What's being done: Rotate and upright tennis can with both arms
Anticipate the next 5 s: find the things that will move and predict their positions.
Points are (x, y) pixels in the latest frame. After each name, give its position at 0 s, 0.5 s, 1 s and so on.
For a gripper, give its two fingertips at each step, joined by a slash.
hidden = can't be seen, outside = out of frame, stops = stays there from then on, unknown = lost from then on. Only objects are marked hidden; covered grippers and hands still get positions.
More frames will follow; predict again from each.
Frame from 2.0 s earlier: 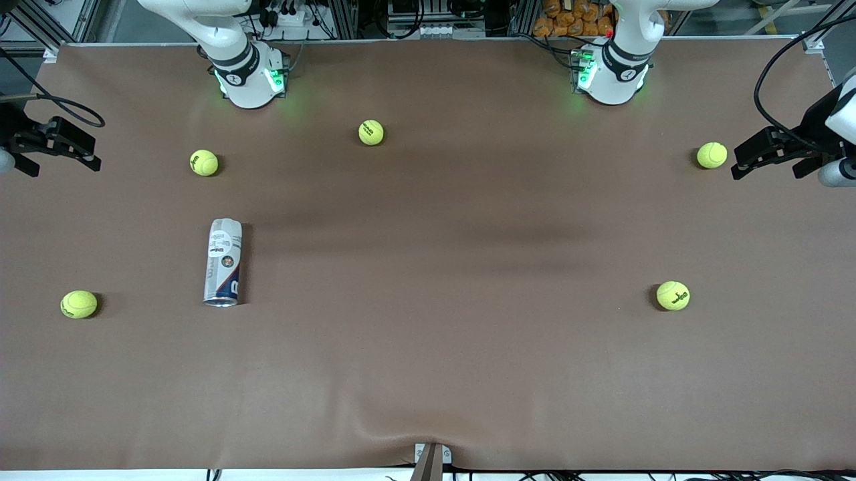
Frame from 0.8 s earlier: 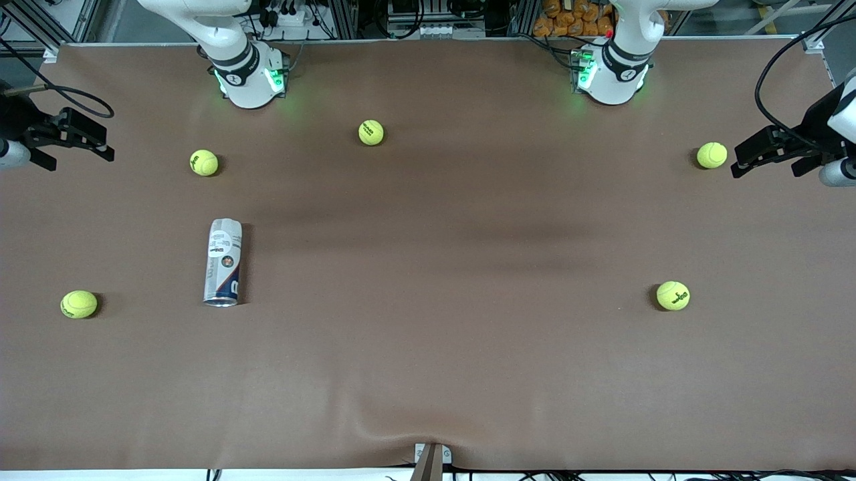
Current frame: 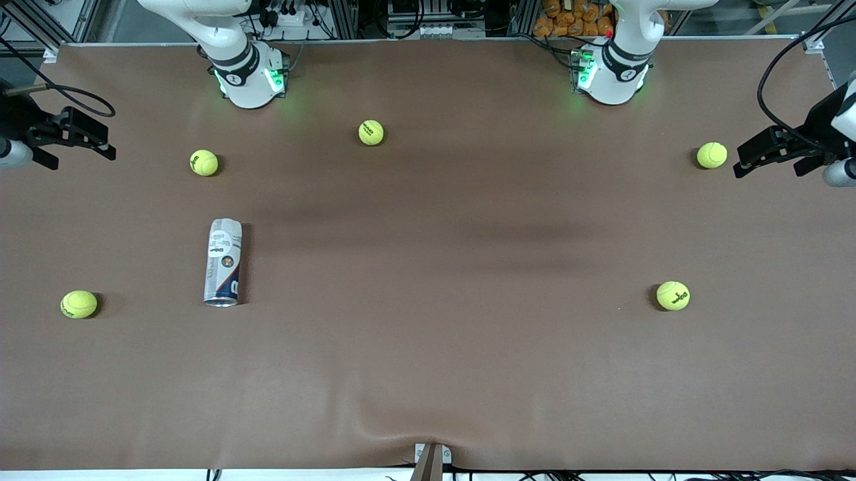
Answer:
robot's right gripper: (59, 164)/(112, 155) (61, 164)/(114, 155) (61, 164)/(114, 155) (61, 164)/(114, 155) (61, 164)/(114, 155) (61, 164)/(114, 155) (61, 164)/(114, 155) (64, 171)/(116, 163) (115, 212)/(161, 204) (164, 251)/(202, 247) (186, 259)/(223, 256)

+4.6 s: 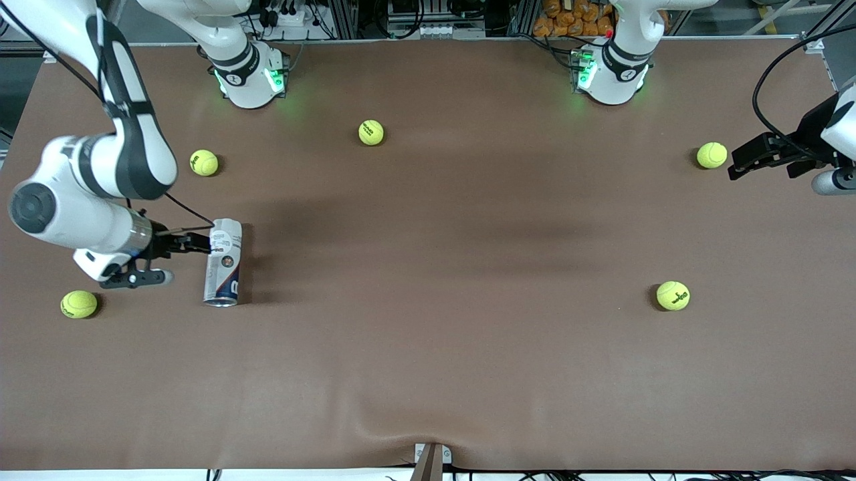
tennis ball can: (223, 262) (223, 262) (223, 262) (223, 262) (223, 262) (226, 262) (247, 263) (314, 255) (389, 240) (416, 232) (424, 236)
robot's left gripper: (732, 176)/(786, 173) (731, 176)/(785, 173) (731, 175)/(786, 173) (729, 175)/(783, 173) (731, 175)/(785, 173) (730, 176)/(784, 174) (734, 176)/(788, 173) (736, 176)/(790, 173) (728, 177)/(781, 175) (704, 196)/(751, 196) (659, 215)/(694, 215)
robot's right gripper: (169, 253)/(206, 249) (189, 260)/(225, 257) (196, 264)/(231, 261) (200, 266)/(234, 263) (204, 268)/(237, 266) (208, 269)/(236, 267) (220, 272)/(247, 268) (288, 268)/(316, 252) (393, 247)/(404, 222) (424, 241)/(426, 217) (423, 251)/(425, 221)

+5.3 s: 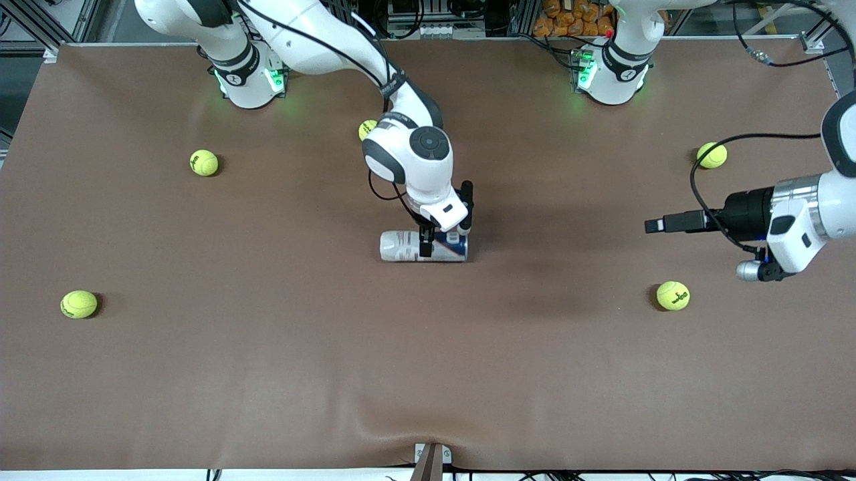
tennis ball can: (424, 246) (423, 277) (423, 300) (423, 308) (423, 293) (424, 275) (424, 260) (424, 267) (424, 281) (424, 275) (424, 268)
robot's left gripper: (647, 228)/(674, 226) (620, 244)/(638, 241) (599, 260)/(610, 258) (585, 281)/(596, 280) (556, 294)/(567, 298) (530, 290)/(543, 296) (505, 289)/(519, 295) (500, 287)/(513, 293) (499, 286)/(512, 292) (488, 284)/(500, 292) (466, 269)/(478, 276)
robot's right gripper: (425, 254)/(427, 223) (389, 240)/(398, 205) (258, 255)/(288, 217) (129, 280)/(178, 247) (101, 267)/(157, 259) (65, 242)/(115, 243) (44, 192)/(97, 193) (39, 162)/(95, 162) (34, 150)/(92, 149) (31, 152)/(90, 152) (30, 154)/(88, 155)

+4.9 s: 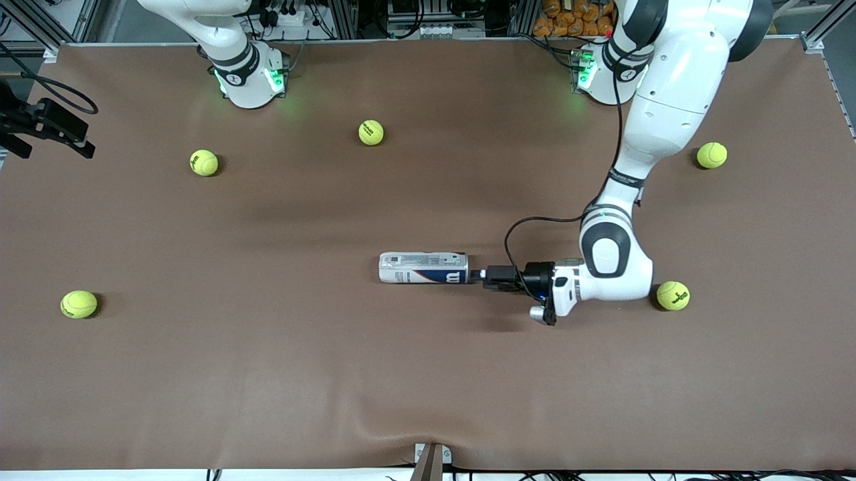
tennis ball can: (424, 267) (424, 270) (424, 275) (419, 276) (417, 278) (422, 266) (429, 247) (436, 229) (441, 216) stops
robot's left gripper: (470, 275)/(482, 283) (460, 263)/(471, 271) (445, 260)/(455, 268) (448, 271)/(449, 272) (444, 275)/(445, 275) (442, 260)/(443, 260) (435, 230)/(438, 230) (429, 205)/(431, 204) (429, 208)/(431, 207) (431, 212)/(433, 211) (427, 215)/(437, 212)
robot's right gripper: (32, 153)/(90, 153) (8, 154)/(66, 157) (13, 158)/(71, 160) (18, 163)/(75, 166) (11, 162)/(69, 165) (17, 175)/(74, 177) (11, 170)/(68, 174) stops

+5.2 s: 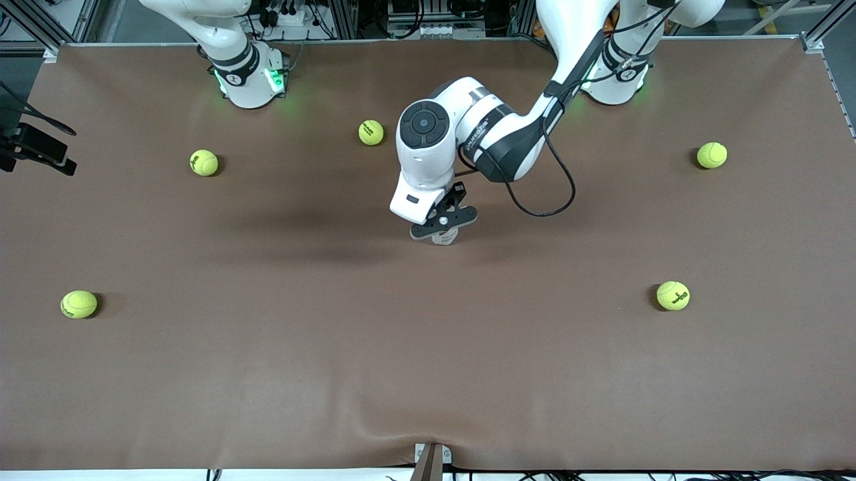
robot's left gripper: (423, 216)/(441, 210) (411, 218)/(446, 207) (422, 217)/(464, 202) (515, 240)/(561, 225) (594, 268)/(642, 255) (665, 263)/(715, 253) (706, 195)/(762, 189) (715, 163)/(771, 158) (742, 175)/(800, 170) (761, 165)/(818, 163) (754, 166)/(810, 164)

